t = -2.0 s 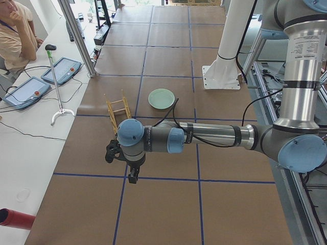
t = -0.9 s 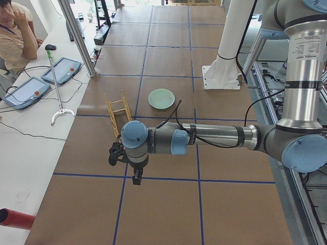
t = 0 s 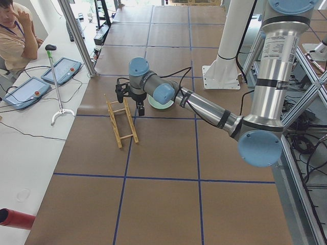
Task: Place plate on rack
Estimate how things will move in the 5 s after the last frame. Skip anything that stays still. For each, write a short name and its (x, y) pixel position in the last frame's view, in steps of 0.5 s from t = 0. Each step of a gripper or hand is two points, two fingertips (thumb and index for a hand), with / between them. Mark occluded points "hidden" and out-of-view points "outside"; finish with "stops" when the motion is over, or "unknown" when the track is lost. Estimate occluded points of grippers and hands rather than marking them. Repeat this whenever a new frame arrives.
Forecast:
light green plate: (161, 99) (161, 99) (161, 99) (161, 99) (161, 99) (161, 99) (161, 98) (154, 91) (141, 77) (127, 64) (118, 68)
human hand on the left: (18, 14)/(13, 12) (23, 12)/(20, 10) (27, 13)/(26, 11) (31, 15)/(31, 14) (35, 17)/(36, 17) stops
robot's left gripper: (140, 114)/(138, 100) (146, 95)/(143, 84) (156, 93)/(151, 85) (155, 95)/(151, 88) (156, 95)/(153, 89) (158, 95)/(156, 90) (158, 93)/(156, 91) (157, 88)/(157, 88) (151, 74)/(151, 74) (130, 51)/(130, 51) (117, 46)/(117, 45)

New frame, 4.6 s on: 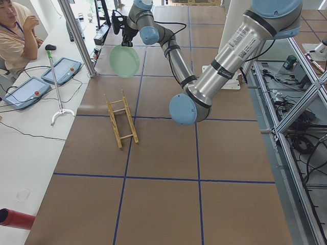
light green plate: (124, 61) (116, 70) (108, 80) (106, 83) (107, 84) (107, 85) (109, 88) (112, 92) (112, 93) stops
robot's left gripper: (124, 47)/(124, 46) (116, 48)/(116, 47) (113, 64)/(113, 63) (109, 68)/(109, 68) (110, 70)/(110, 70) (112, 71)/(112, 70) (114, 74)/(114, 74) (116, 78)/(116, 78) (115, 80)/(115, 79) (114, 80)/(114, 80) (114, 82)/(114, 79)

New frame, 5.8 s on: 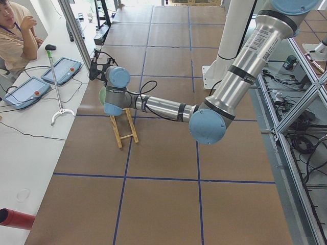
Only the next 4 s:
human hand on the left: (32, 19)/(34, 19) (29, 18)/(30, 17) (26, 16)/(25, 16) (22, 15)/(20, 14) (21, 15)/(18, 14) (19, 15)/(15, 13) (21, 15)/(18, 14) (29, 26)/(29, 29) (38, 40)/(41, 49)
robot's left gripper: (106, 78)/(108, 66) (101, 87)/(104, 73) (90, 122)/(96, 108) (100, 168)/(107, 153) (120, 177)/(125, 157) (130, 176)/(135, 157) (131, 177)/(136, 159) (136, 171)/(139, 152) (137, 172)/(140, 154)

